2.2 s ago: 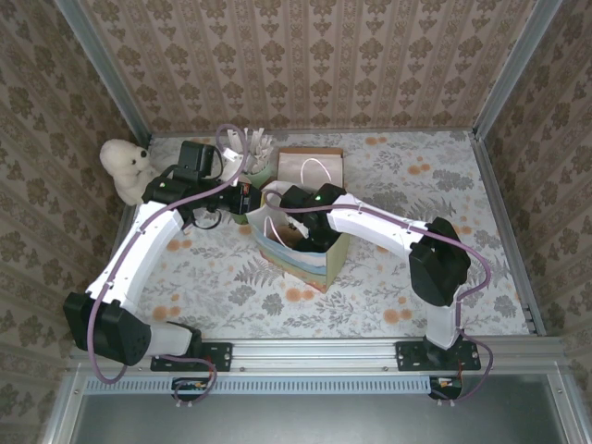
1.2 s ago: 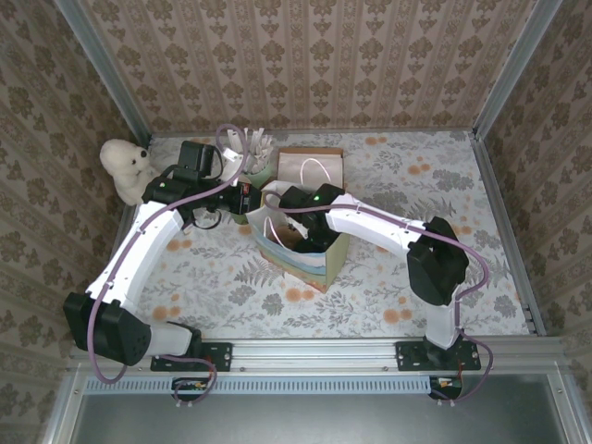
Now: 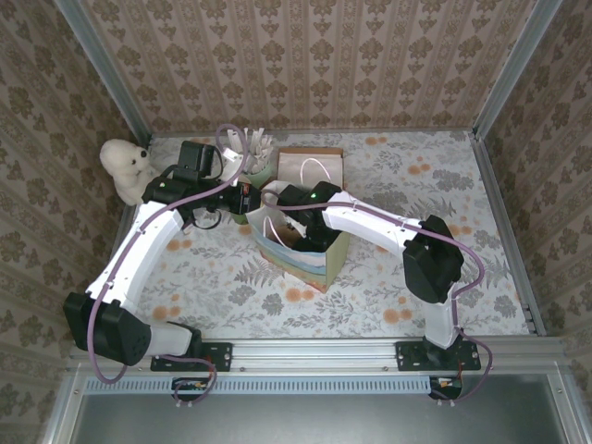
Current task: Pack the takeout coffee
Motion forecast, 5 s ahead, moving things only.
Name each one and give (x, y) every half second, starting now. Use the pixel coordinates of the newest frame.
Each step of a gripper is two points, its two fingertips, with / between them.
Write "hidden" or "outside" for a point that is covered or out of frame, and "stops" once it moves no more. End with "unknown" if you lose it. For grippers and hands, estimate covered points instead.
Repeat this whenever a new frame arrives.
robot's right gripper: (310, 264)/(330, 247) (310, 265)/(330, 248) (310, 265)/(331, 248) (309, 264)/(330, 247) (305, 262)/(329, 244) (304, 260)/(328, 241) (301, 259)/(328, 238) (300, 252)/(328, 232) (298, 248)/(326, 226) stops

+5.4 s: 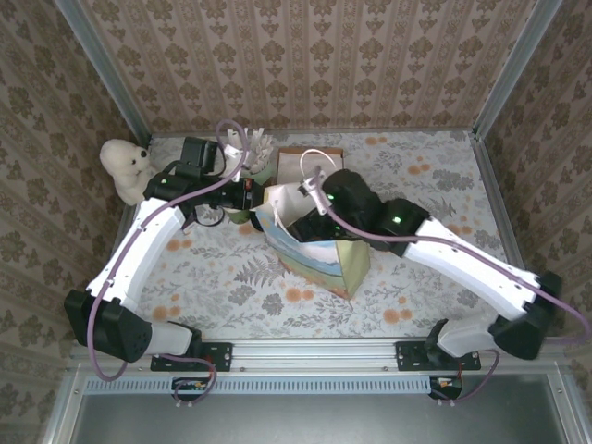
landscape-print paper bag: (314, 241) (311, 237) (308, 233) (308, 233) (311, 236) (315, 233) (320, 228) stops
coffee cup with black lid: hidden hidden hidden (327, 243) (331, 245) (334, 242) (338, 236) stops
robot's left gripper: (265, 196)/(265, 196) (269, 195)/(269, 195) (261, 197)/(276, 197) (264, 208)/(282, 209) (269, 216)/(287, 217) (275, 217)/(292, 218) (277, 213)/(297, 213) (257, 195)/(281, 195) (200, 161)/(231, 150) (210, 152)/(228, 140) (218, 160)/(232, 153)
robot's right gripper: (293, 225)/(323, 202) (290, 220)/(320, 196) (297, 206)/(330, 189) (347, 205)/(383, 210) (349, 216)/(362, 218) (360, 206)/(362, 206) (360, 202)/(364, 203) (349, 193)/(375, 196) (350, 173)/(388, 175) (358, 161)/(397, 165) (375, 173)/(415, 177)

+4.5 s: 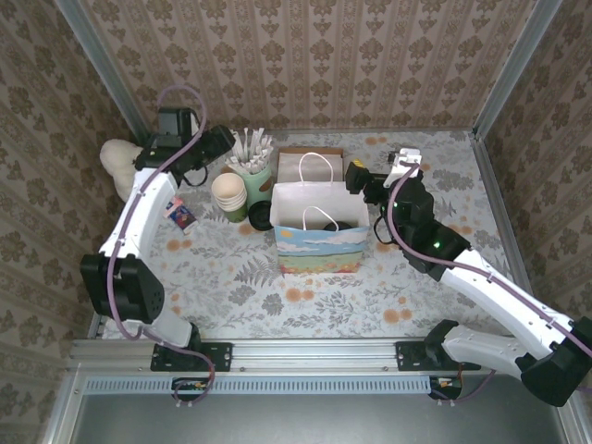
white wrapped straw: (240, 156) (240, 156) (240, 156) (240, 156) (240, 156) (240, 158) (238, 161) (230, 151) (215, 138) (218, 155) (246, 187)
robot's left gripper: (210, 152)/(228, 139) (218, 161)/(232, 153) (223, 159)/(228, 157) (225, 157)/(227, 156) (220, 151)/(226, 149) (221, 157)/(228, 154) (224, 147)/(224, 147) (219, 136)/(219, 136) (188, 118)/(188, 118) (192, 153)/(192, 153) (227, 175)/(227, 175)
robot's right gripper: (358, 161)/(397, 165) (375, 174)/(415, 177) (368, 173)/(406, 177) (367, 173)/(406, 176) (368, 175)/(407, 178) (369, 177)/(408, 180) (375, 177)/(414, 180) (375, 181)/(415, 184) (380, 181)/(418, 187) (374, 169)/(412, 175) (380, 176)/(417, 184)

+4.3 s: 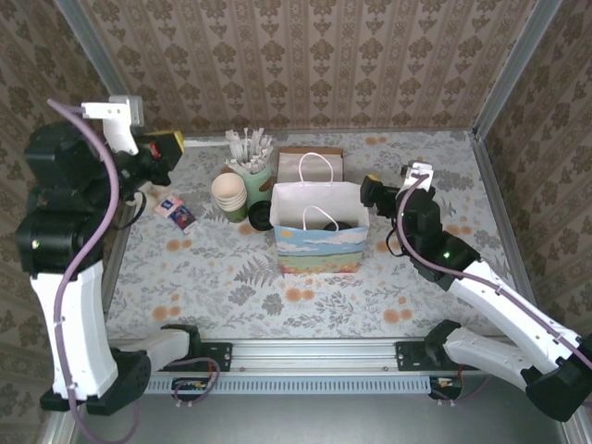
landscape-print paper bag: (319, 228) (319, 228) (319, 228) (319, 228) (317, 227) (300, 226) (280, 228) stops
coffee cup with black lid: (337, 236) (337, 236) (337, 236) (337, 236) (337, 236) (321, 235) (302, 233) stops
white wrapped straw: (206, 142) (234, 174) (263, 206) hidden hidden hidden hidden hidden hidden hidden hidden
robot's left gripper: (180, 134)/(180, 134) (212, 164)/(212, 164) (261, 195)/(261, 195) (293, 202)/(302, 211) (279, 187)/(305, 208) (208, 192)/(239, 182) (177, 204)/(203, 183) (157, 226)/(180, 198) (186, 273)/(201, 244) (205, 263)/(220, 235) (211, 256)/(228, 229)
robot's right gripper: (373, 176)/(410, 182) (376, 175)/(413, 181) (376, 178)/(413, 185) (354, 187)/(390, 189) (340, 203)/(373, 203) (300, 215)/(332, 213) (296, 197)/(328, 196) (354, 188)/(384, 193) (332, 180)/(355, 196) (325, 184)/(340, 208) (327, 194)/(337, 213)

